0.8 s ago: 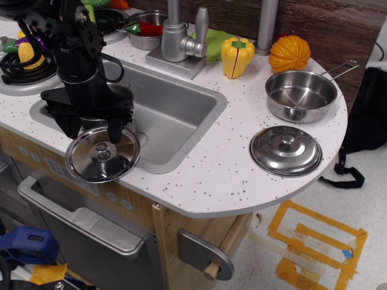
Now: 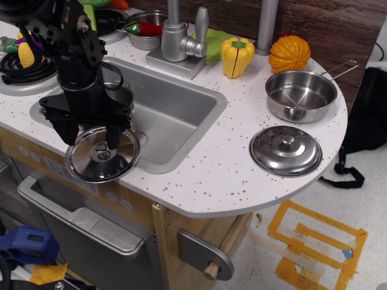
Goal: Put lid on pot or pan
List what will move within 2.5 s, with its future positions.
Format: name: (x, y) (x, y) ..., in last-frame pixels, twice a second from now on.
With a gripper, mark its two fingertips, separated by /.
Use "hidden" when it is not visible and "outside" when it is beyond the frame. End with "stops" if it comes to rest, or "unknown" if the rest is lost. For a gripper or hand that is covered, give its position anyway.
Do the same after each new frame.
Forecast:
small steel lid: (102, 154) (101, 155) (98, 157) (91, 149) (87, 115) (91, 102)
black gripper: (70, 145)/(113, 149) (76, 150)/(111, 153) (84, 154)/(106, 156) (81, 146)/(97, 148) (78, 111)/(92, 116) (82, 98)/(95, 105)

